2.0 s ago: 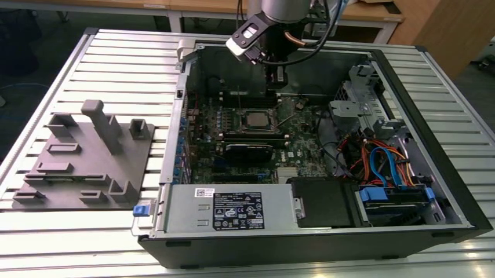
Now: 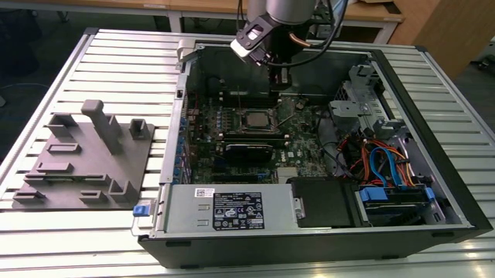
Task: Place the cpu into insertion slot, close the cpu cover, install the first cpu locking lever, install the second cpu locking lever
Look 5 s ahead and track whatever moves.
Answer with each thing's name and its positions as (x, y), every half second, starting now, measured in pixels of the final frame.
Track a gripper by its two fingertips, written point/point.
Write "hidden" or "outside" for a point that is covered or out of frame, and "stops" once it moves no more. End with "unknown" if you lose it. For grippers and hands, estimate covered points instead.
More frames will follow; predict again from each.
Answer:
gripper: (272, 103)/(272, 103) (273, 103)/(273, 103) (276, 103)/(276, 103) (277, 103)/(277, 103) (277, 103)/(277, 103) (278, 103)/(278, 103) (281, 103)/(281, 103) (285, 103)/(285, 103) (288, 105)/(288, 105) (291, 106)/(291, 106) (295, 107)/(295, 107)

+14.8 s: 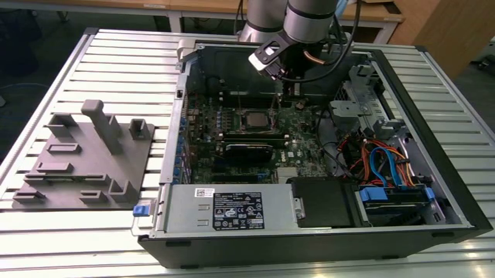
metal cpu cover: (273, 110) (273, 110) (273, 110) (273, 110) (272, 110) (263, 115) (257, 119) stops
gripper: (284, 111)/(284, 111) (284, 111)/(284, 111) (283, 111)/(283, 111) (283, 111)/(283, 111) (282, 112)/(282, 112) (282, 112)/(282, 112) (282, 112)/(282, 112) (280, 113)/(280, 113) (274, 114)/(274, 114) stops

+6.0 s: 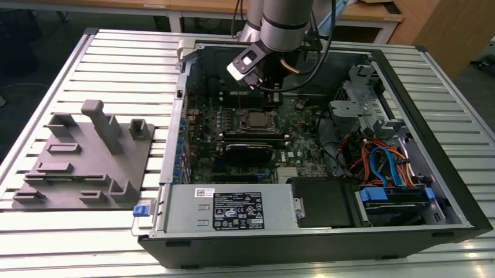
gripper: (265, 116)/(265, 116) (261, 117)/(261, 117) (259, 118)/(259, 118) (256, 120)/(256, 120) (252, 121)/(252, 121) (251, 121)/(251, 121) (251, 121)/(251, 121) (251, 121)/(251, 121) (249, 122)/(249, 122) stops

